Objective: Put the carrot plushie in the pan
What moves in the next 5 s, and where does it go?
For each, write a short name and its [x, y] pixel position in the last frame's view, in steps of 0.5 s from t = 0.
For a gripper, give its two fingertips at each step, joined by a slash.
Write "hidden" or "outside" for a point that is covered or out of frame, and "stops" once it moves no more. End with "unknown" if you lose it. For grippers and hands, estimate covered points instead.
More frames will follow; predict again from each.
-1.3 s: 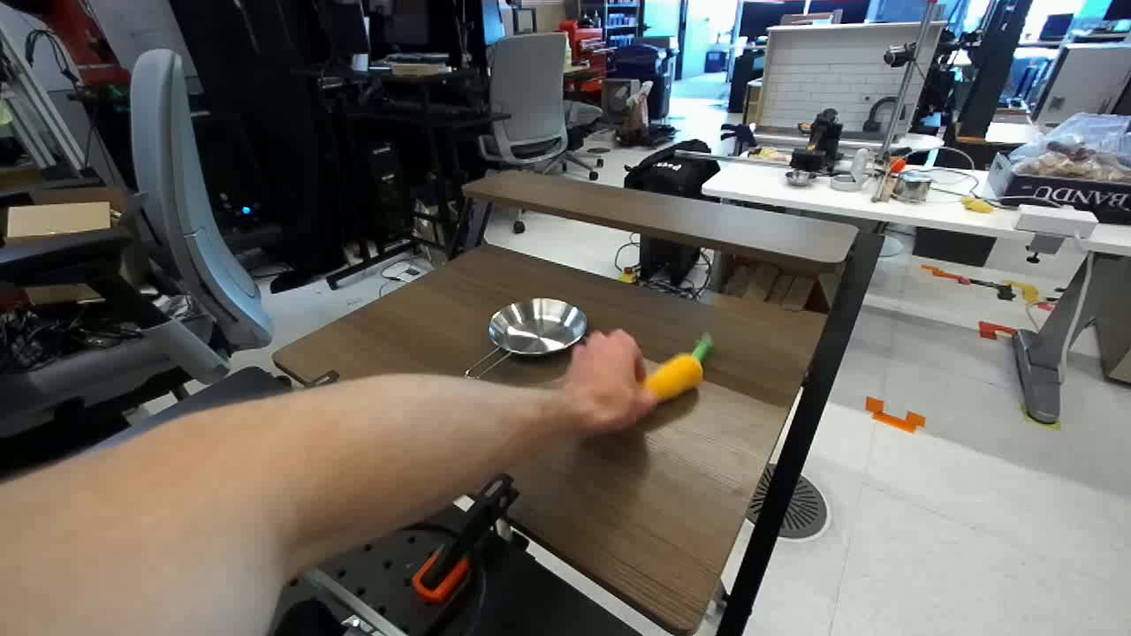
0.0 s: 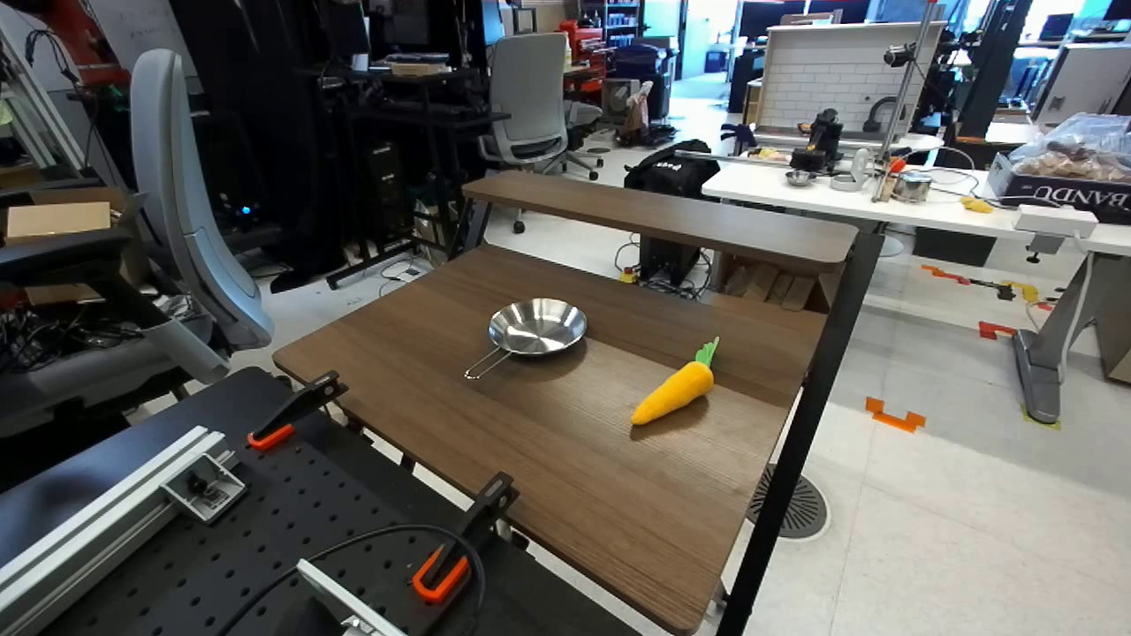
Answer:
gripper: [353, 48]/[282, 50] [353, 48]/[282, 50] [353, 48]/[282, 50] [353, 48]/[282, 50] [354, 63]/[283, 63] [412, 131]/[341, 124] [494, 233]/[426, 209] [565, 308]/[499, 276] [637, 349]/[569, 316] [687, 366]/[618, 336] [703, 390]/[637, 361]

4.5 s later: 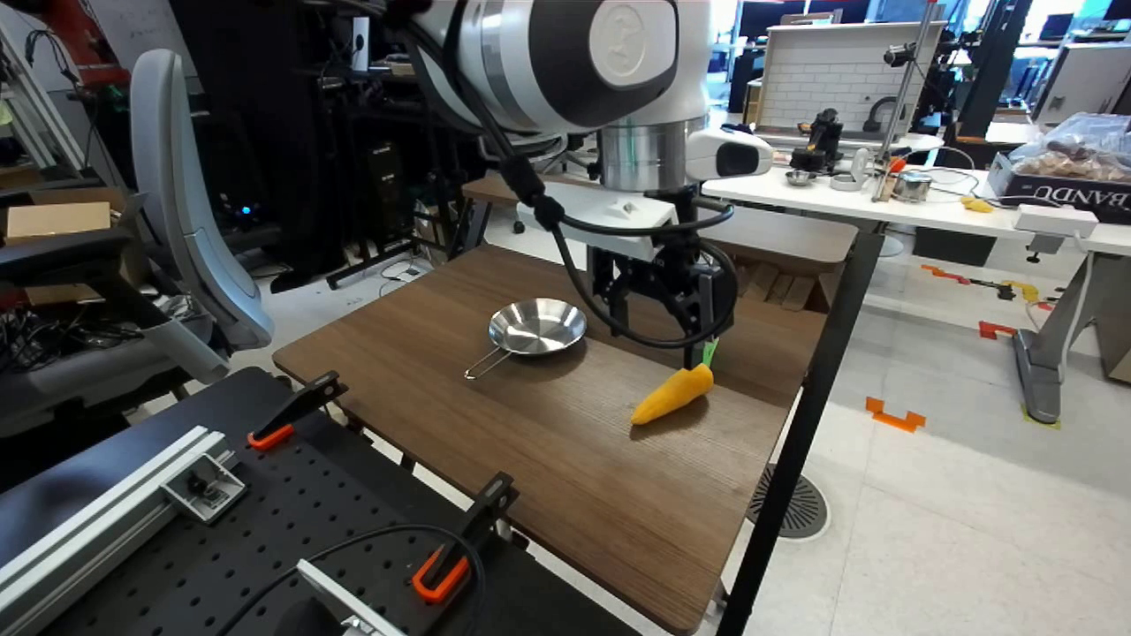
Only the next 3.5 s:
orange carrot plushie: [677, 389] [677, 389] [669, 379] [649, 353] [629, 328] [593, 302] [549, 292] [542, 313]
gripper: [689, 367]/[621, 337] [703, 392]/[638, 363] [702, 409]/[652, 386] [689, 403]/[674, 396] [664, 364]/[656, 361] [603, 303]/[596, 301] [563, 296]/[556, 294] [549, 304]/[524, 298]

